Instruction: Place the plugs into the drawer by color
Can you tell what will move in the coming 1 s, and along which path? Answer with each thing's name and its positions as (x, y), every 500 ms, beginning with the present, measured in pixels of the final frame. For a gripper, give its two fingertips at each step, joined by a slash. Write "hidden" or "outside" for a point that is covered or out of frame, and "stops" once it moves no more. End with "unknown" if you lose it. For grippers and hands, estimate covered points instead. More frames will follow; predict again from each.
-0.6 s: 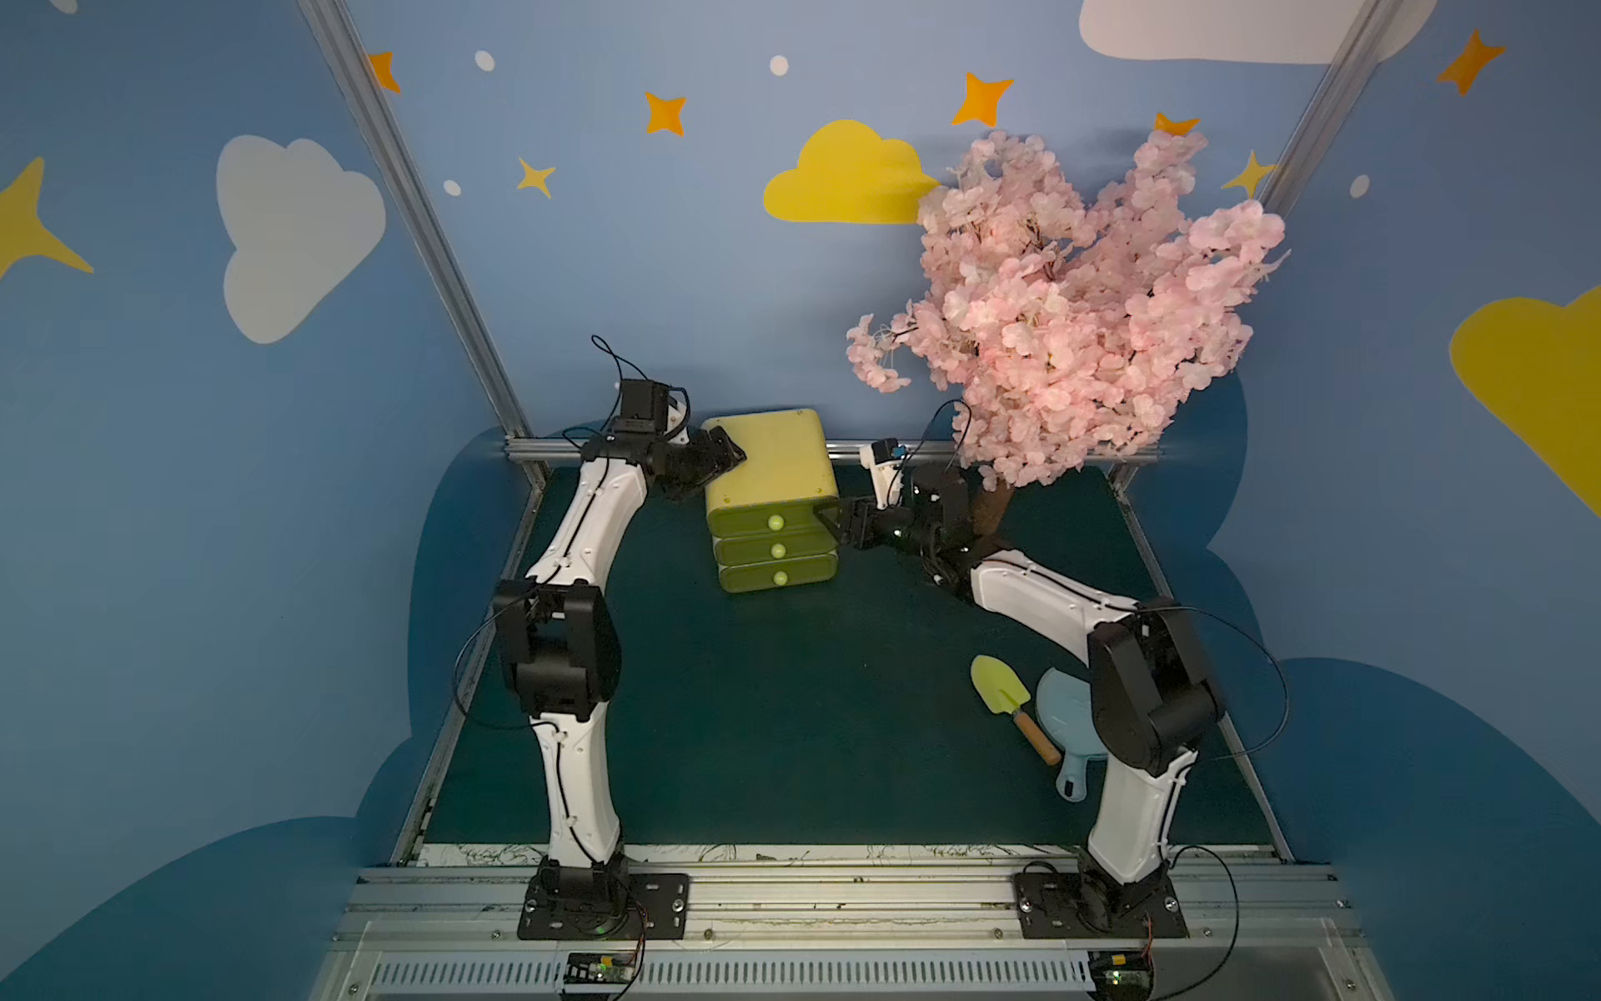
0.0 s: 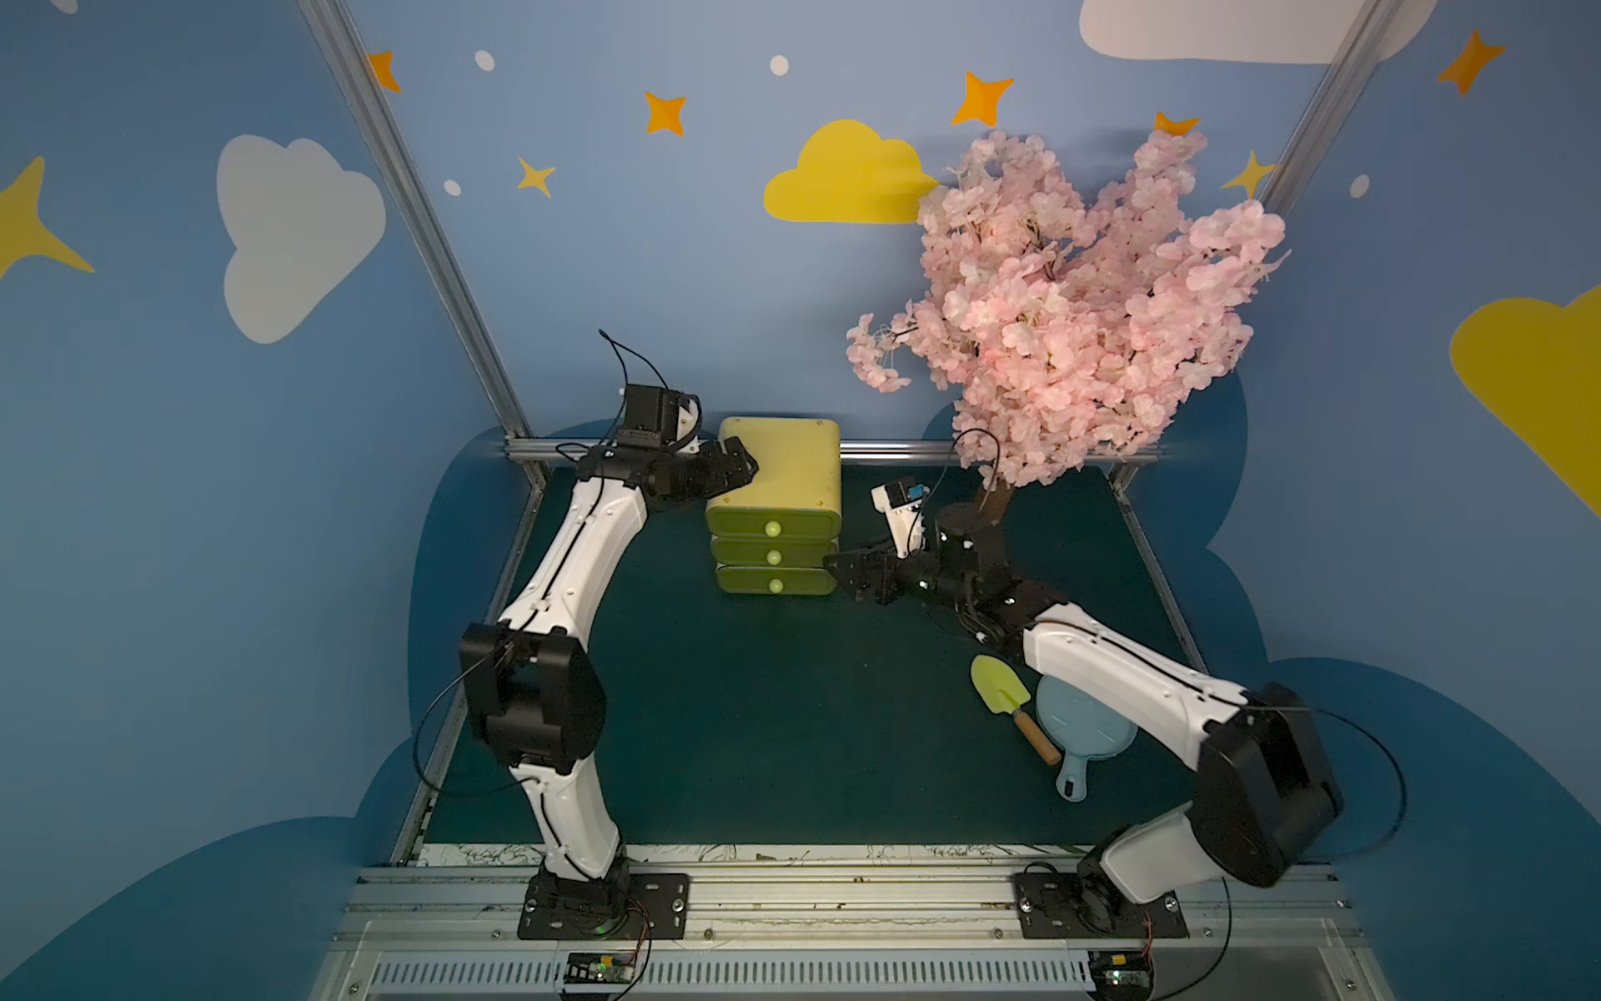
left gripper: (758, 468)/(735, 438) (713, 681)/(715, 651) (685, 663)/(688, 618)
right gripper: (823, 563)/(833, 581) (983, 623)/(988, 681) (1026, 656)/(1033, 693)

